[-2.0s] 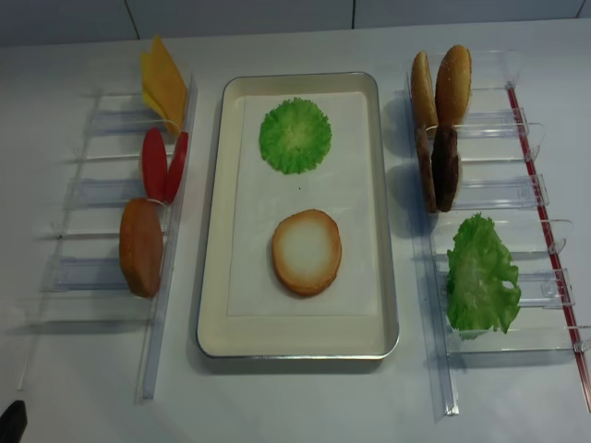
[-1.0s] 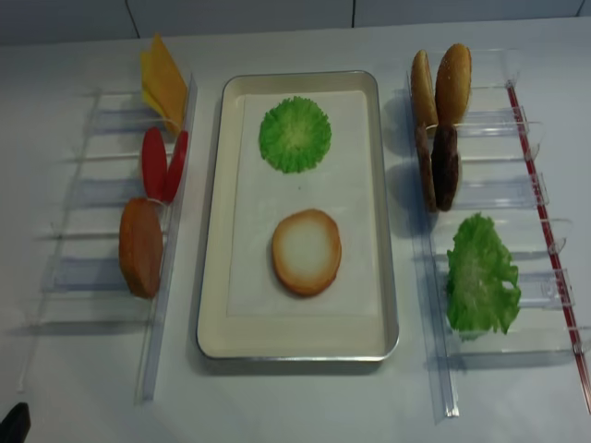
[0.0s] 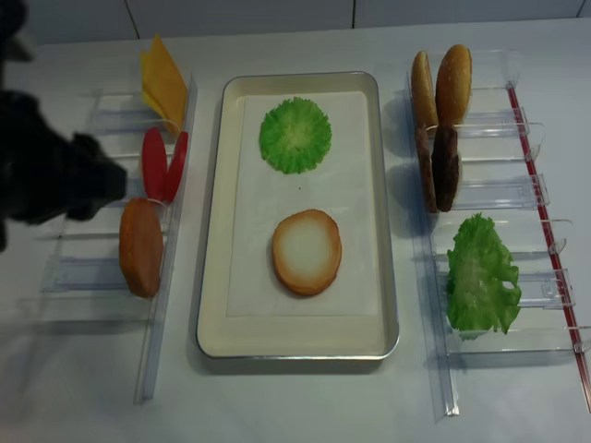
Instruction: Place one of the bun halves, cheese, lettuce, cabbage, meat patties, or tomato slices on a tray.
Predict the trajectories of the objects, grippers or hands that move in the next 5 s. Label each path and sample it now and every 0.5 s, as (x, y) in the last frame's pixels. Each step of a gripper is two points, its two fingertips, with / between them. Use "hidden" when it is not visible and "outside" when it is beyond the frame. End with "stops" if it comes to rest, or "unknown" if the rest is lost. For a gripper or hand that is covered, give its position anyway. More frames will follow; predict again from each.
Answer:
red tomato slice: (176, 167) (176, 167) (176, 167) (179, 156) (185, 130) (202, 131) (261, 238) (286, 253) (299, 239) (306, 234) (305, 238)
black robot gripper: (92, 215)/(77, 216) (179, 168)/(154, 169) (192, 171)/(164, 165) (194, 160)/(170, 155) (192, 132)/(177, 128) (201, 131)/(195, 129) (257, 238)/(251, 241) (281, 252)/(276, 257) (295, 237)/(290, 243) (303, 231)/(297, 238) (304, 233)/(297, 242)

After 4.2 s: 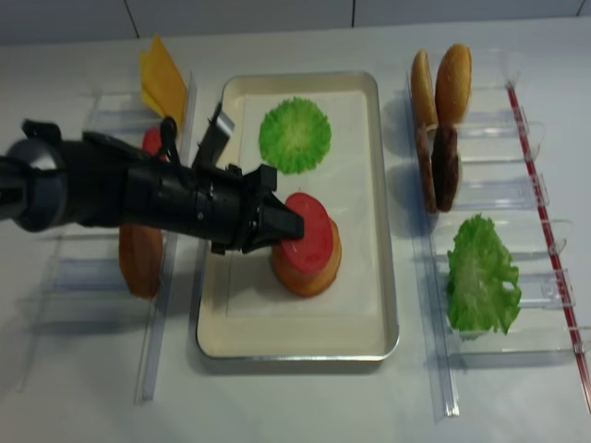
red tomato slice: (306, 233) (305, 236) (305, 240) (305, 244) (304, 247) stops
black robot gripper: (302, 230)/(296, 236) (303, 232)/(297, 240) (304, 234)/(298, 244) (306, 236)/(298, 248) (300, 245)/(288, 261) (295, 251)/(280, 268) (293, 253)/(277, 270) (296, 254)/(279, 270) (279, 254)/(259, 266) (245, 230)/(223, 237) (171, 221)/(143, 226)

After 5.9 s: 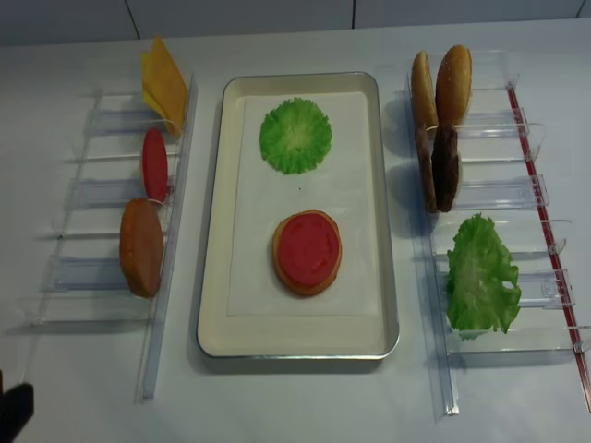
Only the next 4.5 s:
black robot gripper: (28, 388)/(0, 376) (29, 424)/(3, 428) (50, 434)/(24, 428) (52, 422)/(25, 406) (40, 408)/(11, 398) stops

